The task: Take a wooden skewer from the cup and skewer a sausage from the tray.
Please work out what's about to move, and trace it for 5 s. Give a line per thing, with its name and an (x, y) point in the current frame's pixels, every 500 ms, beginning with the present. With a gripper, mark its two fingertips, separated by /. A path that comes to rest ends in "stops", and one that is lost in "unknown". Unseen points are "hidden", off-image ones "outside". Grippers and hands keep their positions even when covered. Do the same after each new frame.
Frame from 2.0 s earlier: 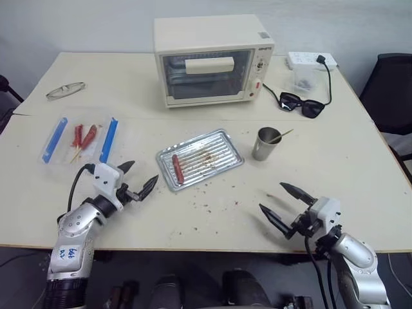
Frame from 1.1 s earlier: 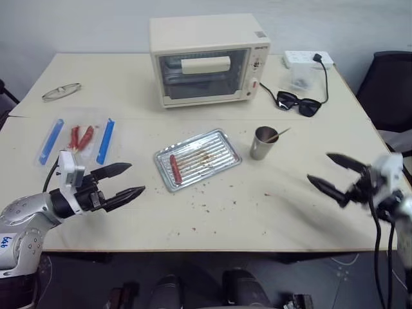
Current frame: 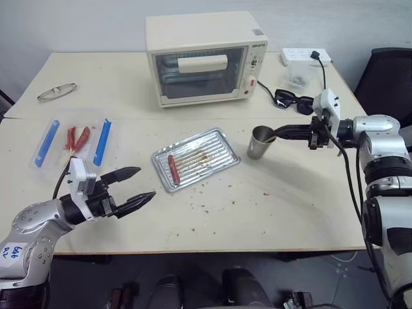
wooden skewer: (271, 138) (274, 91) (203, 143) (201, 146) (191, 144) (110, 160) (97, 157) (101, 155) (106, 152) (120, 160) (142, 173)
red sausage: (173, 169) (173, 169) (176, 169) (175, 169) (175, 169) (175, 169) (172, 169) (170, 169) (168, 169) (182, 173) (204, 181)
left gripper: (141, 169)/(156, 192) (157, 156)/(169, 180) (189, 142)/(199, 168) (192, 147)/(197, 156) (180, 146)/(183, 151) (101, 168)/(105, 171) (89, 167)/(93, 169) (93, 165)/(97, 167) (98, 163)/(101, 165) (111, 168)/(114, 170) (131, 176)/(134, 180)
right gripper: (274, 133)/(274, 131) (295, 73)/(296, 70) (227, 126)/(227, 122) (222, 130)/(223, 127) (225, 147)/(224, 136) (247, 183)/(251, 158) (214, 184)/(220, 161) (194, 180)/(200, 164) (174, 176)/(179, 167) (185, 179)/(188, 171) (209, 185)/(210, 178)

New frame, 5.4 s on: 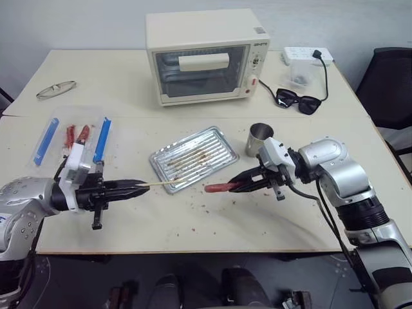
wooden skewer: (160, 183) (169, 188) (171, 190) (174, 191) (175, 191) (176, 190) (178, 190) (178, 190) (177, 192) stops
left gripper: (147, 182)/(150, 187) (153, 187)/(156, 193) (157, 188)/(159, 194) (159, 189)/(161, 195) (160, 190)/(162, 195) (162, 189)/(164, 195) (163, 188)/(165, 194) (163, 188)/(166, 194) (162, 190)/(164, 196) stops

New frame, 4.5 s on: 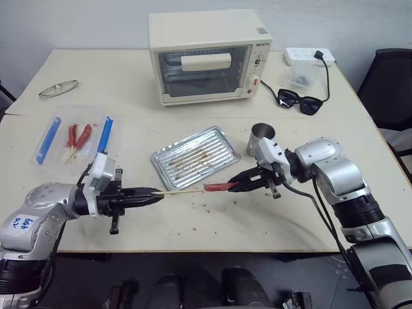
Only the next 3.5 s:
wooden skewer: (177, 192) (174, 191) (180, 190) (185, 191) (194, 183) (165, 178) (69, 123) (73, 143)
red sausage: (221, 187) (224, 187) (223, 187) (218, 188) (209, 182) (180, 173) (74, 110) (79, 132)
left gripper: (162, 191)/(164, 196) (159, 190)/(162, 196) (165, 189)/(167, 194) (170, 189)/(173, 195) (179, 182)/(182, 187) (148, 183)/(151, 187) (65, 134)/(72, 135) (64, 133)/(82, 135)
right gripper: (228, 191)/(228, 182) (230, 190)/(230, 182) (229, 191)/(229, 182) (223, 192)/(223, 184) (216, 185)/(216, 177) (240, 192)/(235, 162) (241, 171)/(252, 138) (241, 167)/(256, 136)

